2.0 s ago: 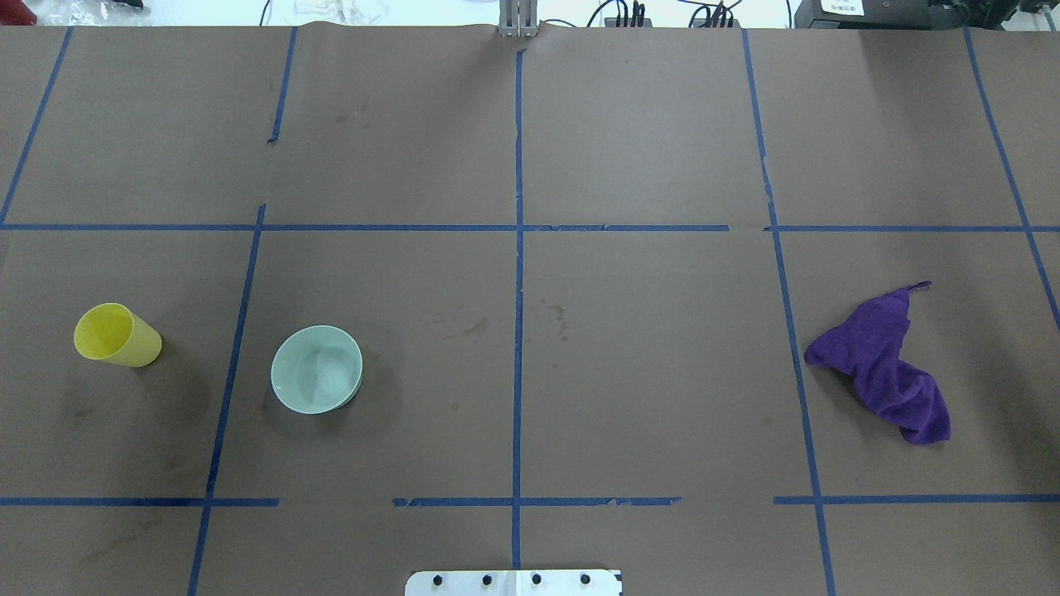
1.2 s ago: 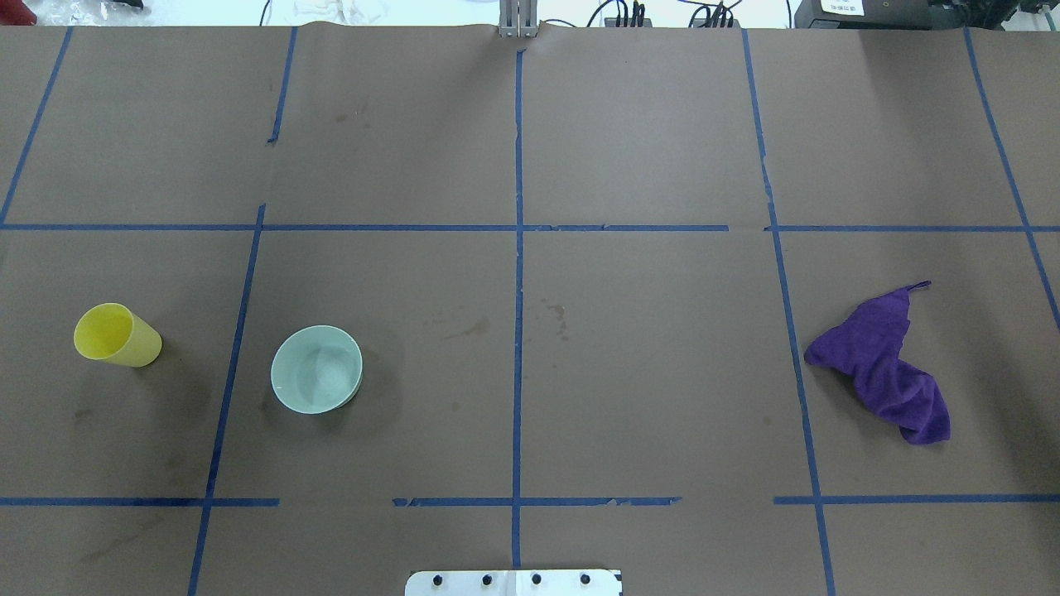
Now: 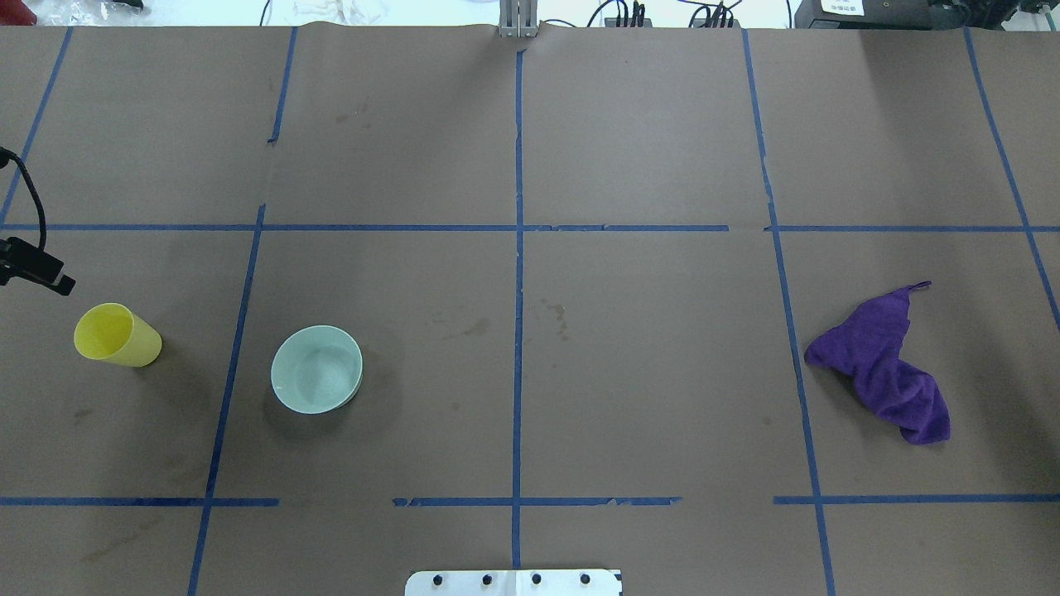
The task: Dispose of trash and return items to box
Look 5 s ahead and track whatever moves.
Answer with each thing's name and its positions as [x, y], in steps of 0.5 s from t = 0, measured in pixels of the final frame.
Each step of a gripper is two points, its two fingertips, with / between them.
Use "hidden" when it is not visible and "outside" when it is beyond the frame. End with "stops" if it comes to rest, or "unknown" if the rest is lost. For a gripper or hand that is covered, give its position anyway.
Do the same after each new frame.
yellow cup: [118, 336] [118, 336] [117, 336] [114, 329] [108, 313] hidden hidden hidden hidden hidden hidden
robot's left gripper: [8, 274]/[65, 285] [33, 303]/[89, 317] [52, 313]/[103, 327] [82, 321]/[97, 325] [74, 296]/[77, 297] outside outside outside outside outside outside
robot's right gripper: outside [1057, 243]/outside [1057, 245]/outside [1056, 243]/outside [1055, 240]/outside [1048, 241]/outside [1047, 241]/outside [1048, 244]/outside [1049, 245]/outside [1046, 246]/outside [1000, 260]/[1055, 249]

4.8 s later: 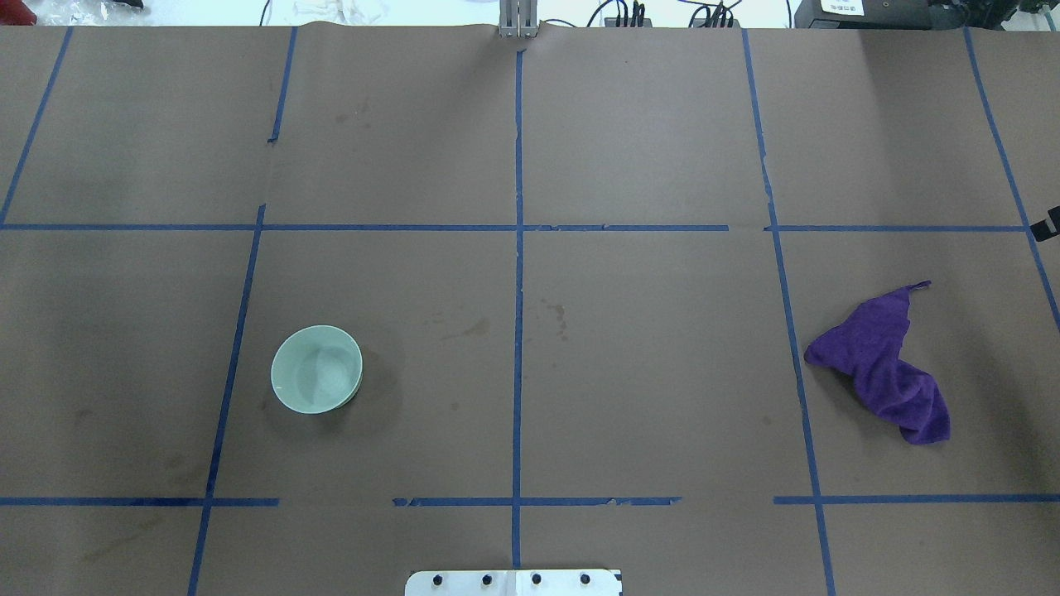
purple cloth: [881, 363] [881, 363] [881, 363] [881, 363] [883, 363] [890, 366] [939, 323] [1023, 259] hidden hidden hidden
robot's left gripper: outside outside outside outside outside outside [66, 248]/[132, 233] [196, 310]/[258, 297] [226, 327]/[287, 315] [230, 332]/[290, 321] [242, 348]/[300, 338]
robot's right gripper: [1025, 251]/outside [979, 270]/[1033, 259] [921, 289]/[976, 285] [851, 314]/[906, 325] [851, 349]/[905, 361] [878, 366]/[885, 367] [931, 304]/[933, 305] outside outside outside outside

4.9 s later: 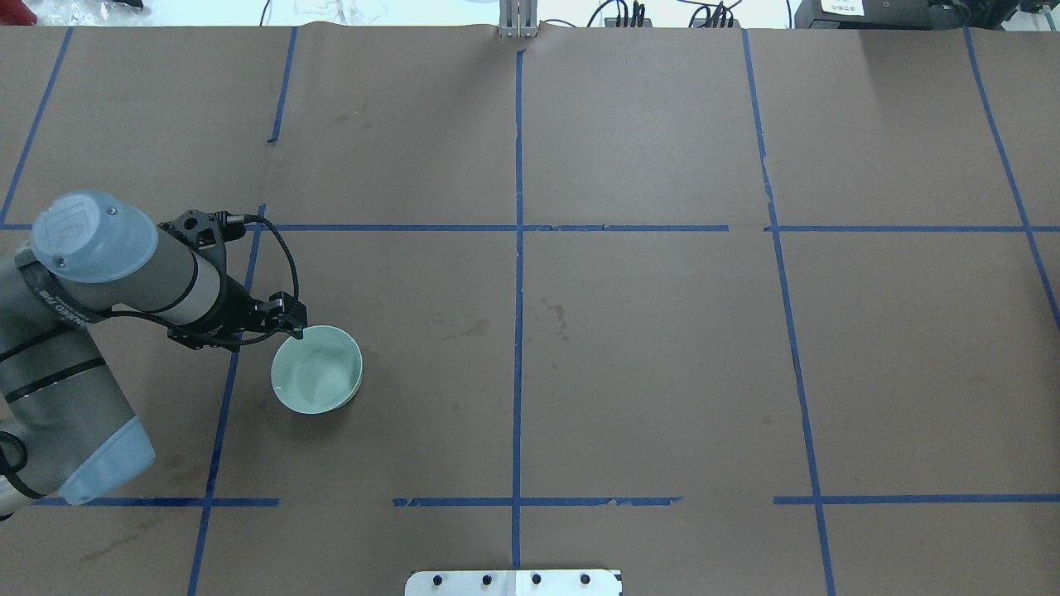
pale green bowl: [316, 369] [319, 371] [322, 374] [326, 372] [295, 313] [133, 226] hidden hidden hidden hidden hidden
robot's left gripper: [238, 341]/[297, 332] [257, 374]/[312, 367] [282, 382]/[296, 381] [288, 379]/[290, 379] [270, 327]/[273, 327] [112, 217]/[114, 218] outside outside outside outside outside

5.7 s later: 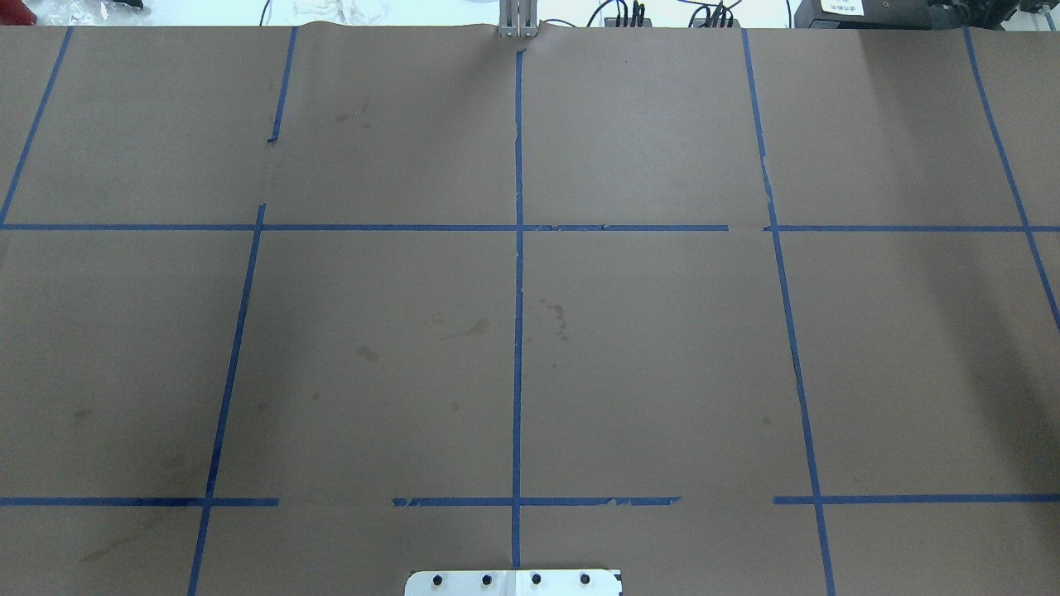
robot's right gripper: outside outside [1056, 228]/outside [1037, 231]/outside [1032, 231]/outside [1032, 231]/outside [1039, 245]/outside [1048, 248]/outside outside [1055, 276]/outside outside

